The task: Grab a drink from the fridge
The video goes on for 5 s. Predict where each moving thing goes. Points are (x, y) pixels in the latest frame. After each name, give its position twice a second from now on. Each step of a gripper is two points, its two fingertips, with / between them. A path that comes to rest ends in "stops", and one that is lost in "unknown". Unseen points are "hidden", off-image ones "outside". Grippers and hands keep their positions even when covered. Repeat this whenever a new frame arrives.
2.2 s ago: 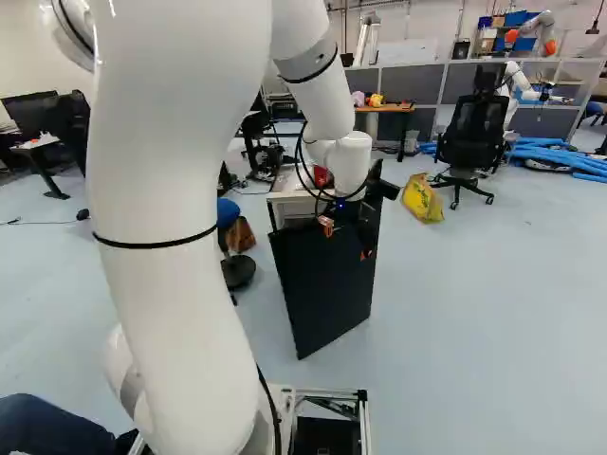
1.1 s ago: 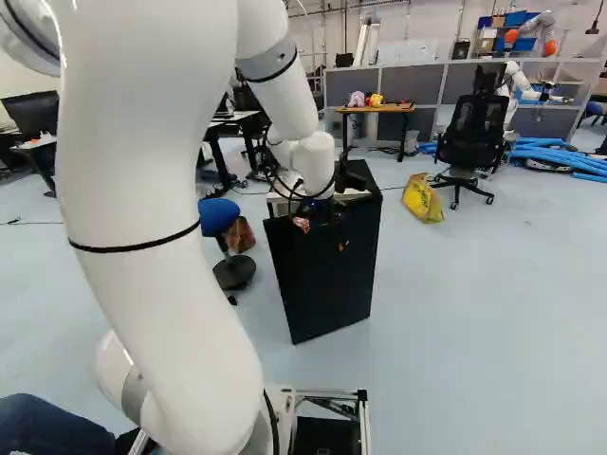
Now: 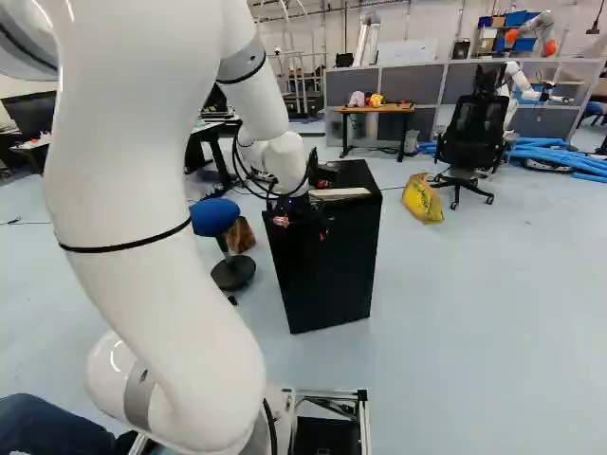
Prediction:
robot gripper: (320, 238)/(328, 233) (316, 232)/(325, 227) (314, 226)/(322, 221) (313, 222)/(322, 217) (314, 220)/(322, 215) (313, 223)/(322, 218) (312, 224)/(324, 219) (310, 222)/(327, 217) (306, 212)/(329, 208) (300, 197)/(330, 194) (298, 186)/(332, 183)

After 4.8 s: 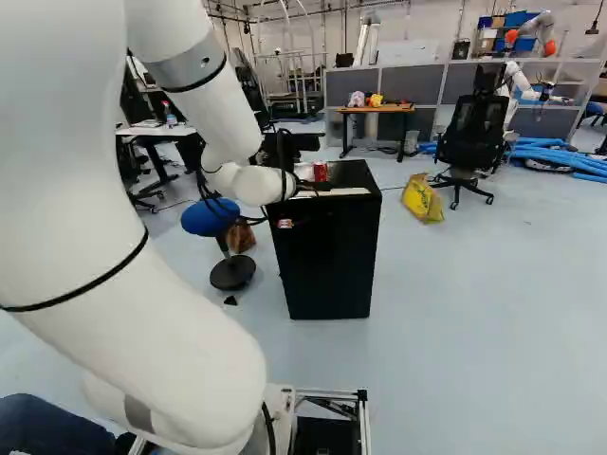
robot gripper: (297, 189)/(331, 186) (300, 182)/(334, 179) (302, 179)/(336, 176) (304, 178)/(337, 175) (305, 176)/(338, 173) (309, 174)/(340, 171) (312, 171)/(342, 169) (312, 175)/(343, 173) (312, 176)/(343, 174) (315, 176)/(335, 174) (316, 174)/(331, 173)

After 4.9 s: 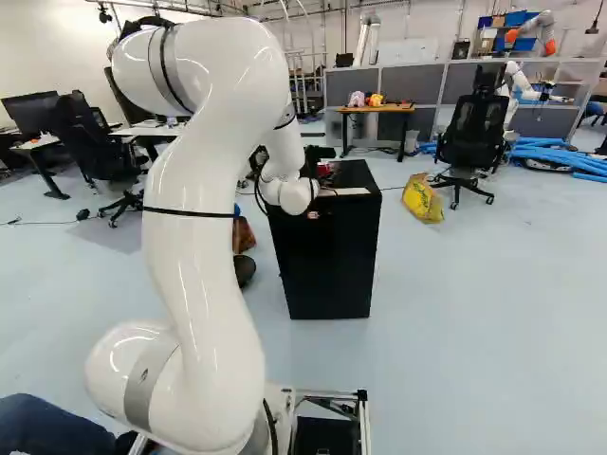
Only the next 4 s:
red soda can: (322, 174) (322, 168) (322, 164) (320, 163) (314, 164) (302, 170) (289, 182) (280, 198) (275, 210)
robot gripper: (316, 175)/(331, 174) (316, 170)/(331, 169) (315, 166)/(330, 165) (313, 166)/(329, 165) (306, 167)/(323, 166) (294, 174)/(312, 173) (280, 187)/(301, 186) (269, 202)/(291, 201) (264, 213)/(287, 212)

